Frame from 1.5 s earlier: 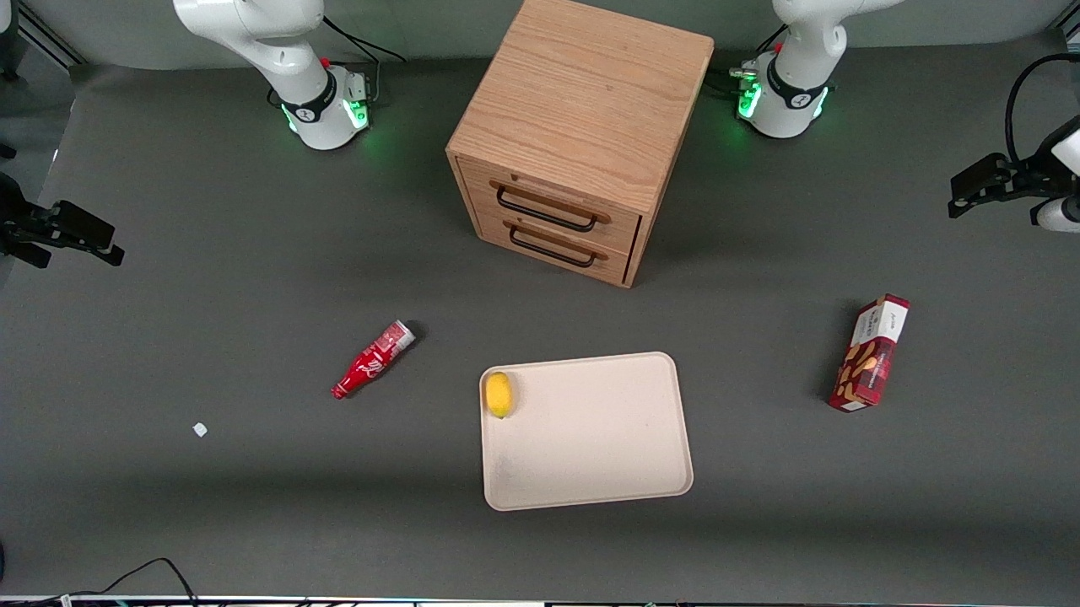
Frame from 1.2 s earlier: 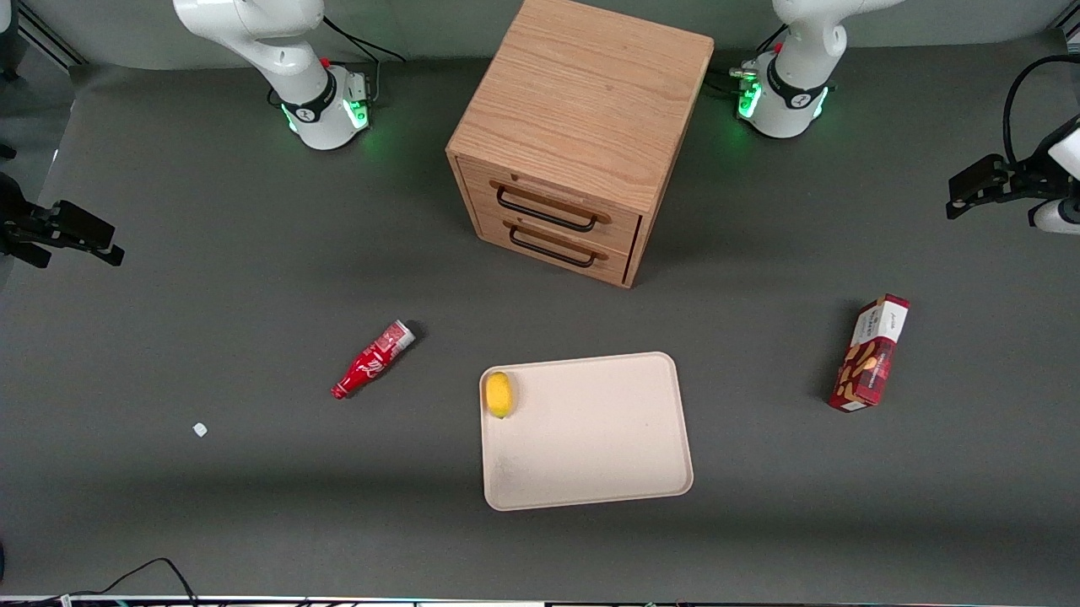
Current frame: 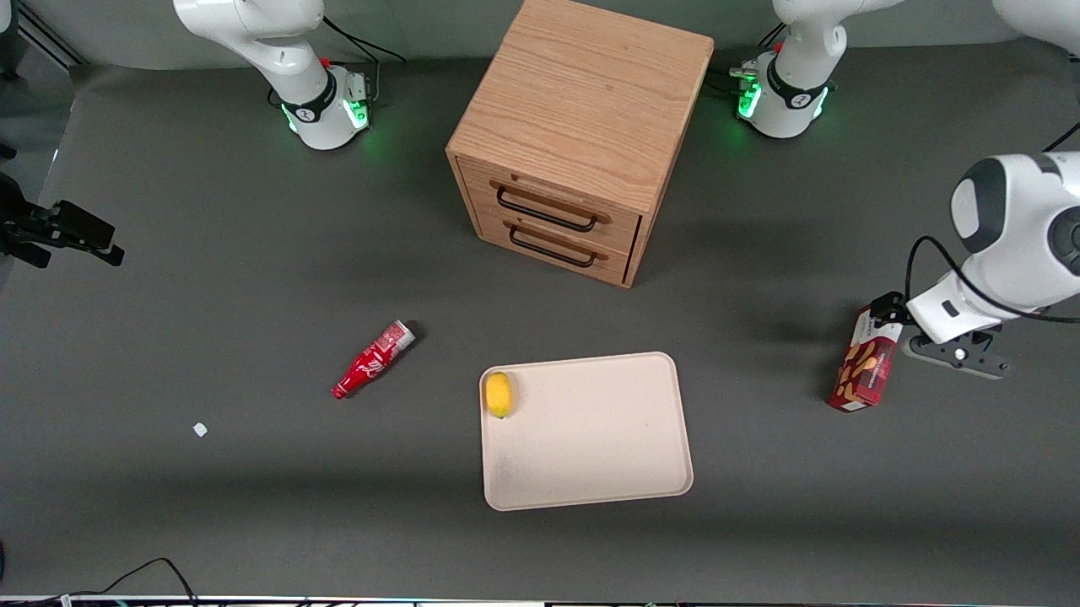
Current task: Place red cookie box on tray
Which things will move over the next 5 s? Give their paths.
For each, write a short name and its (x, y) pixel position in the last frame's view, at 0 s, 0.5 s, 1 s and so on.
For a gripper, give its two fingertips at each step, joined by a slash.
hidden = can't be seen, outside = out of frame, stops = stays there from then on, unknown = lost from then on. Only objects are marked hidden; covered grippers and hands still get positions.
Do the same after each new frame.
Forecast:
red cookie box: (869, 352) (869, 352) (869, 352) (869, 352) (875, 352) (852, 351) (736, 387) (673, 412) stops
gripper: (878, 324)/(935, 339) (857, 344)/(908, 362) (847, 345)/(892, 362) (858, 351)/(872, 356) (871, 350)/(881, 353) (853, 350)/(864, 351) (721, 393)/(731, 392) (663, 416)/(673, 415) (656, 418)/(665, 417) (662, 421)/(673, 420) (661, 437)/(707, 430)

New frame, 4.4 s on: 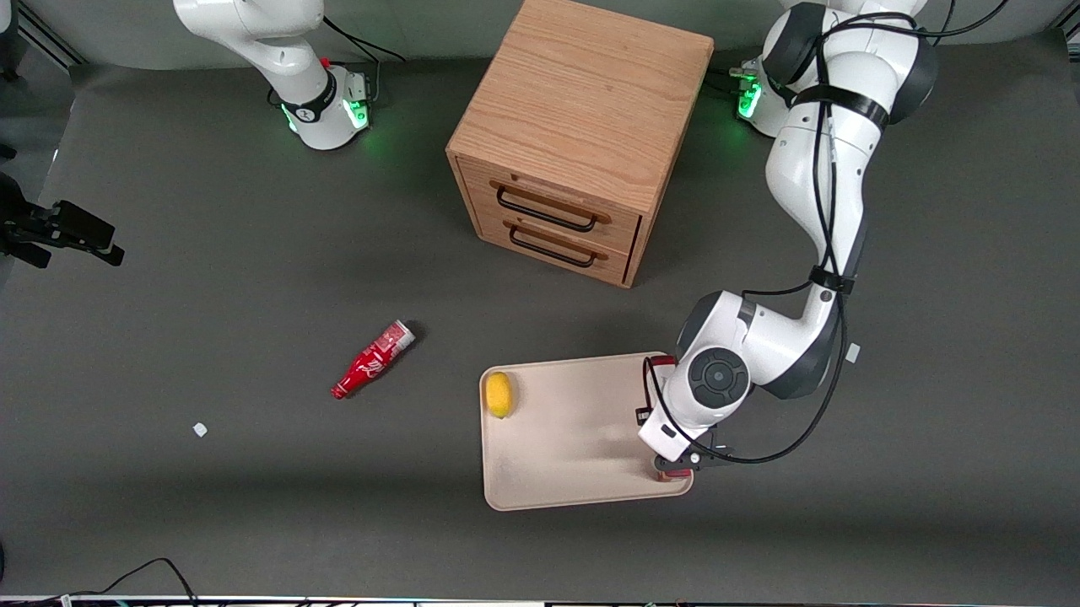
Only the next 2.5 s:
gripper: (663, 421)/(672, 420) (655, 432)/(691, 427) (721, 420)/(773, 406) (879, 318)/(944, 310) (917, 264)/(986, 257) (903, 250)/(973, 247)

